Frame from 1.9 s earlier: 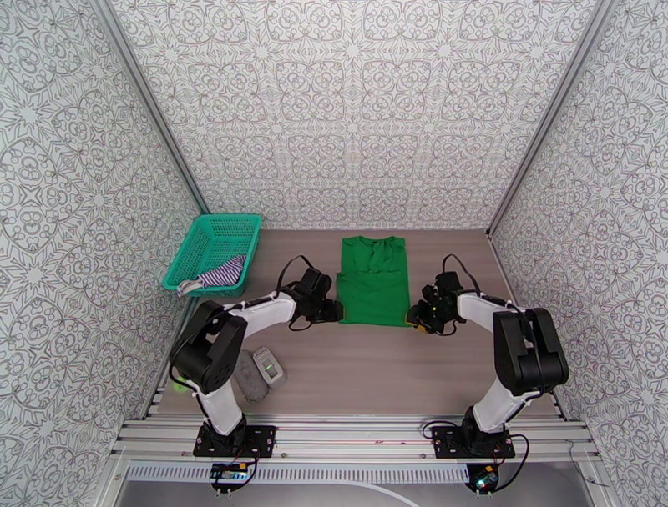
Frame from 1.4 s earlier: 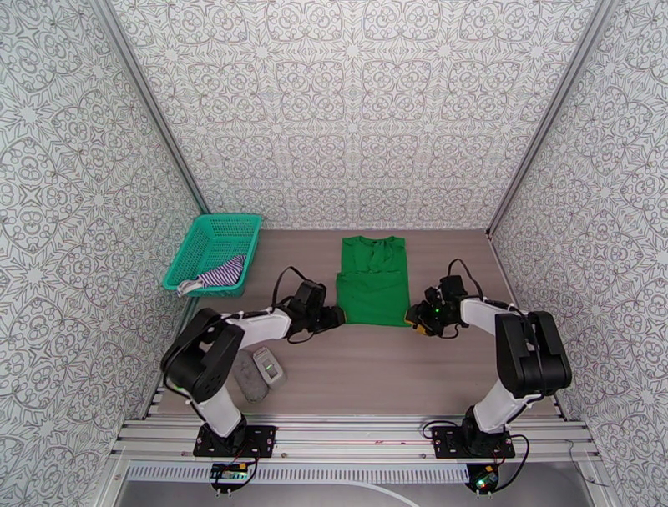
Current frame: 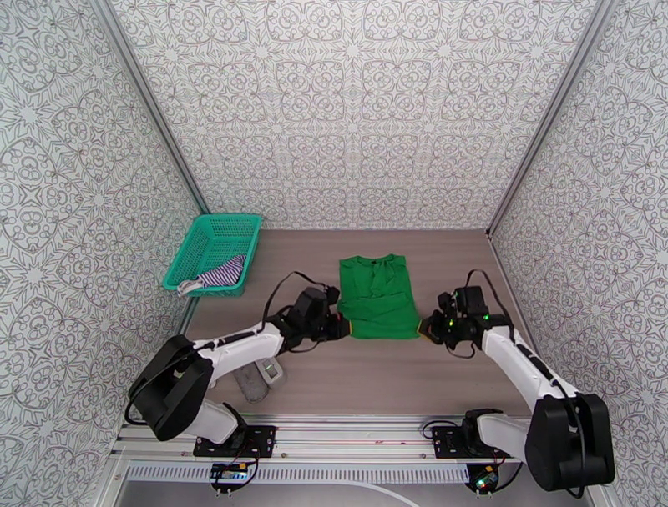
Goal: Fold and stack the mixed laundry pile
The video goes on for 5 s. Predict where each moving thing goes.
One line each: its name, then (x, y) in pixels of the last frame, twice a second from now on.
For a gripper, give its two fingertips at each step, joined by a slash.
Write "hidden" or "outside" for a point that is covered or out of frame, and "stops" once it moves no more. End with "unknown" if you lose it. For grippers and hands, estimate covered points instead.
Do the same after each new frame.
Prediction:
green shirt: (378, 298) (382, 282) (379, 279) stops
left gripper: (352, 330)/(351, 333) (355, 276)/(354, 279) (346, 262)/(345, 265) (345, 258)/(344, 262) (354, 263)/(352, 268) (372, 272)/(368, 280) (397, 290)/(389, 298) (405, 302)/(396, 309) stops
right gripper: (417, 330)/(420, 333) (415, 265)/(417, 268) (401, 252)/(404, 256) (397, 249)/(402, 255) (407, 266)/(416, 275) (411, 283)/(420, 291) (409, 297)/(418, 306) (414, 301)/(426, 316) (427, 294)/(440, 312) (421, 294)/(432, 310) (410, 297)/(419, 308)

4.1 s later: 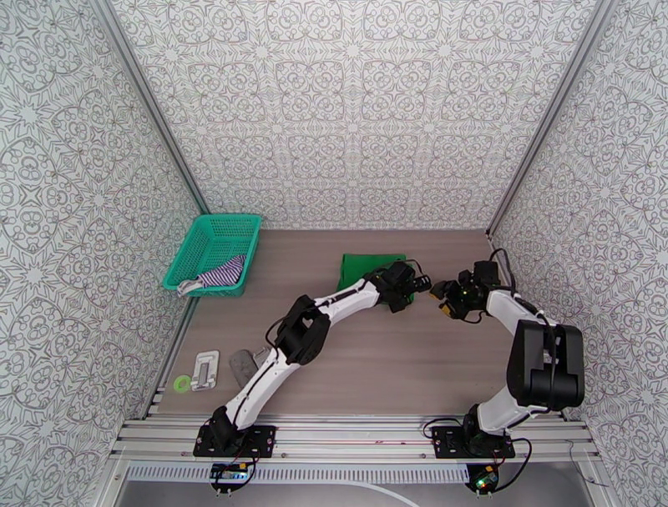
green shirt: (376, 279) (376, 279) (377, 279) (388, 274) (402, 266) (416, 259) (456, 253) (471, 252) stops
left gripper: (411, 302)/(402, 310) (409, 300)/(399, 308) (406, 298)/(397, 306) (399, 301)/(390, 310) (391, 305)/(382, 315) (383, 310)/(374, 320) (377, 312)/(370, 321) (373, 310)/(368, 320) (361, 302)/(357, 311) (265, 262)/(262, 270) (230, 276)/(223, 285)
right gripper: (430, 292)/(443, 311) (419, 295)/(430, 309) (408, 298)/(417, 308) (413, 277)/(420, 284) (422, 249)/(426, 255) (431, 222)/(433, 226) (462, 229)/(464, 233) (470, 231)/(475, 237) (467, 226)/(473, 234) (419, 250)/(422, 260) (407, 258)/(409, 267)

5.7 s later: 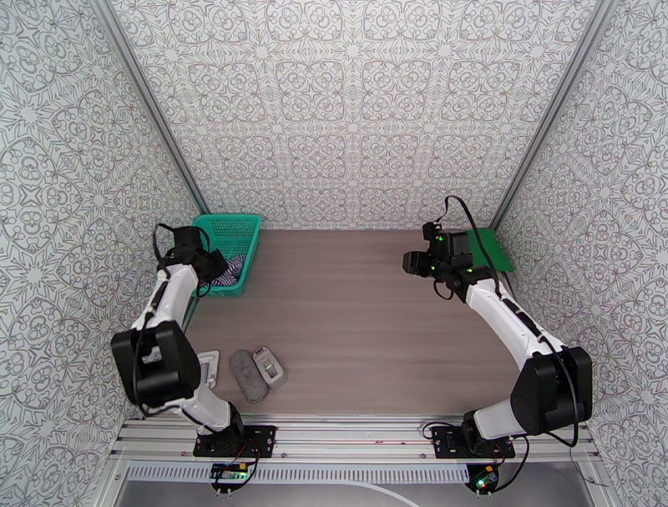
purple and white striped tank top: (217, 274) (242, 236) (340, 269) (352, 306) (348, 312) (347, 311) (347, 308) (377, 292) (394, 275) (400, 273) (403, 278)
left gripper: (223, 268)/(221, 271) (239, 200)/(238, 204) (317, 211)/(316, 215) (337, 266)/(333, 273) (359, 311)/(352, 319) (387, 353)/(377, 361) (378, 343)/(366, 355) (330, 292)/(322, 312) (352, 309)/(344, 324) (374, 319)/(367, 330) (375, 311)/(370, 319)
right gripper: (404, 261)/(406, 270) (405, 257)/(407, 267) (413, 256)/(415, 266) (407, 291)/(410, 301) (392, 301)/(396, 311) (376, 304)/(381, 313) (380, 295)/(382, 300) (403, 249)/(403, 255) (409, 220)/(410, 225) (420, 214)/(421, 219) (423, 224)/(424, 229)

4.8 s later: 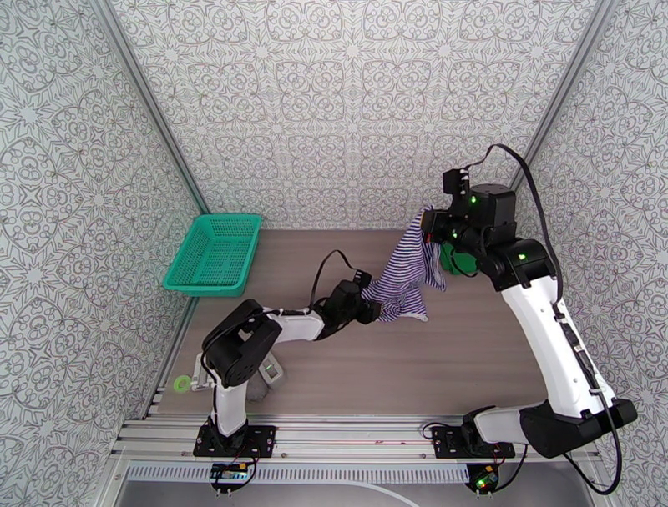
purple and white striped tank top: (402, 275) (404, 281) (406, 284) (408, 285) (409, 278) (405, 276) (387, 305) (376, 322) (375, 321) (378, 317) (364, 299)
left gripper: (380, 309)/(374, 318) (368, 314)/(365, 319) (363, 312)/(361, 316) (363, 308)/(361, 313) (359, 287)/(357, 292) (350, 265)/(349, 270) (330, 286)/(328, 292) (325, 316)/(322, 324) (338, 350)/(333, 359) (339, 336)/(336, 342) (320, 267)/(320, 272)
right gripper: (423, 219)/(424, 224) (426, 228)/(427, 234) (439, 229)/(440, 234) (442, 232)/(443, 236) (452, 231)/(452, 236) (458, 236)/(458, 242) (436, 261)/(438, 268) (422, 293)/(425, 301) (419, 328)/(424, 337) (417, 340)/(420, 346) (416, 325)/(419, 330)

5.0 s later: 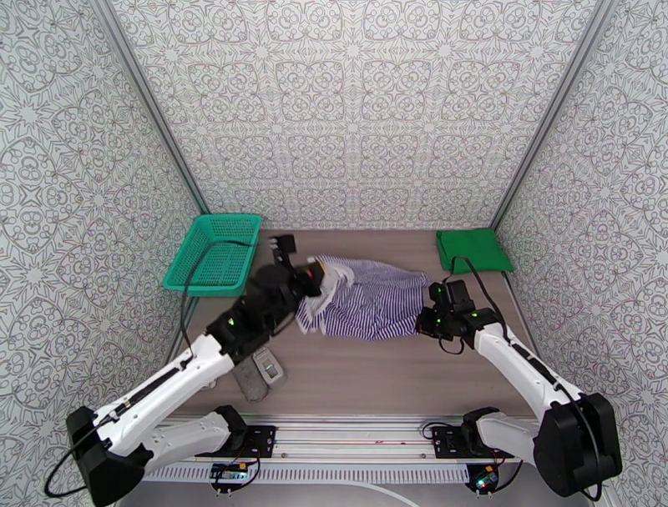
purple and white striped tank top: (364, 299) (356, 314) (358, 317) (358, 318) (358, 318) (358, 315) (337, 298) (343, 271) (357, 242) (380, 285) (380, 285)
left gripper: (320, 267)/(320, 272) (319, 266)/(314, 274) (307, 312)/(303, 322) (303, 334)/(296, 343) (296, 335)/(293, 339) (289, 321)/(287, 325) (260, 260)/(259, 264) (258, 246)/(257, 250) (264, 246)/(263, 250) (277, 315)/(276, 325) (313, 286)/(309, 295)
right gripper: (416, 325)/(419, 330) (414, 331)/(416, 335) (412, 340)/(414, 344) (414, 355)/(416, 359) (417, 358)/(420, 362) (418, 347)/(420, 351) (454, 277)/(454, 283) (456, 259)/(457, 264) (448, 256)/(449, 261) (429, 331)/(434, 340) (415, 309)/(419, 315)

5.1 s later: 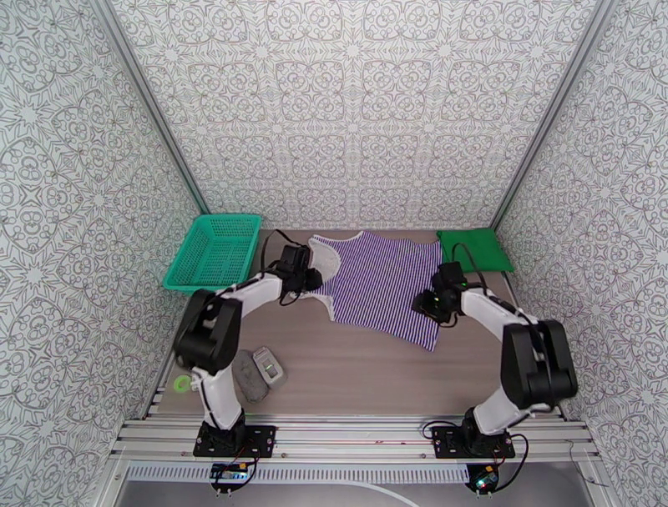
purple and white striped tank top: (380, 285) (366, 288) (362, 290) (362, 290) (362, 290) (362, 290) (362, 290) (362, 289) (362, 284) stops
left gripper: (320, 281)/(315, 289) (287, 303)/(285, 306) (293, 303)/(289, 312) (328, 331)/(323, 341) (332, 333)/(326, 342) (332, 329)/(329, 333) (333, 329)/(330, 333) (333, 327)/(330, 331) (335, 317)/(332, 322) (338, 303)/(335, 308) (340, 297)/(337, 303)
right gripper: (412, 305)/(416, 310) (406, 305)/(409, 309) (415, 305)/(421, 315) (423, 342)/(435, 359) (422, 342)/(433, 359) (425, 344)/(431, 354) (421, 341)/(432, 358) (420, 341)/(428, 352) (422, 326)/(426, 331) (420, 304)/(424, 310) (417, 299)/(424, 308)

